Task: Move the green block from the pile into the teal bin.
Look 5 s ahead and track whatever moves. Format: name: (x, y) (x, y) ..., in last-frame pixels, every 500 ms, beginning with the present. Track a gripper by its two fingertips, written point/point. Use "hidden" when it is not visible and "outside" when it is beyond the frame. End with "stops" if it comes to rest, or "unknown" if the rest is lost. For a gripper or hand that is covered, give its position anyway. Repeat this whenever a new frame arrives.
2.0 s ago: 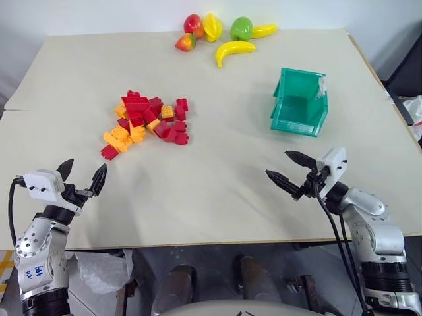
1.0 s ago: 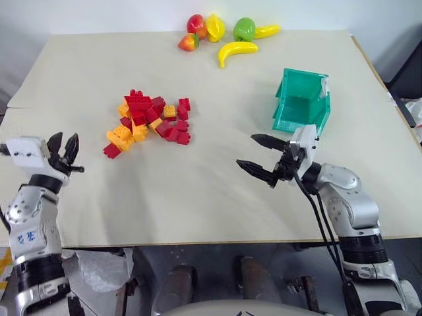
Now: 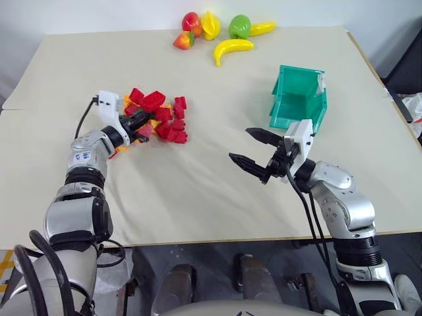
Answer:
long red block: (152, 101) (175, 97) (181, 96) (180, 96) (174, 99) (179, 100) (177, 100) (168, 100) (173, 100) (177, 99) (176, 99)
sloped red block: (145, 130) (171, 163) (177, 166) (175, 166) (172, 166) (176, 165) (174, 166) (167, 167) (171, 167) stops
small red block: (179, 111) (196, 118) (200, 118) (198, 118) (195, 118) (199, 118) (197, 119) (190, 119) (194, 118) stops
small yellow block: (154, 123) (159, 132) (157, 133) (156, 133) (152, 134) (156, 133) (154, 134) (146, 136) (150, 134) stops
left gripper: (149, 111)/(152, 113) (154, 113)/(156, 115) (112, 99)/(115, 101) (154, 109)/(157, 111) (128, 99)/(131, 101) (136, 105)/(139, 108) (161, 110)/(163, 114) (179, 113)/(181, 117) (127, 109)/(150, 119) (88, 126)/(121, 138) (107, 115)/(134, 123)
right gripper: (245, 130)/(229, 154) (245, 126)/(228, 151) (245, 123)/(228, 147) (247, 124)/(229, 148) (247, 124)/(231, 146) (247, 118)/(229, 141) (247, 118)/(229, 141) (247, 117)/(229, 140) (249, 120)/(231, 143) (248, 129)/(236, 155) (252, 125)/(241, 154)

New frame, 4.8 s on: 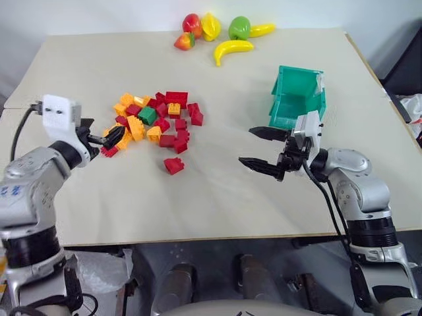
green block: (147, 115) (147, 115) (148, 115) (168, 119) (200, 125) (231, 131) (240, 154) (246, 159) (247, 162) (243, 161) (269, 105)
left gripper: (94, 119)/(125, 126) (127, 109)/(149, 117) (145, 109)/(161, 119) (170, 111)/(183, 122) (201, 115)/(212, 126) (232, 118)/(241, 130) (215, 133)/(226, 151) (189, 129)/(204, 153) (168, 134)/(183, 165) (158, 144)/(174, 178) (171, 122)/(188, 158)
right gripper: (249, 130)/(238, 159) (258, 118)/(245, 147) (260, 117)/(247, 145) (265, 119)/(252, 147) (272, 123)/(259, 151) (279, 126)/(266, 155) (279, 143)/(263, 168) (271, 151)/(252, 174) (256, 154)/(236, 173) (244, 151)/(228, 164) (270, 96)/(252, 109)

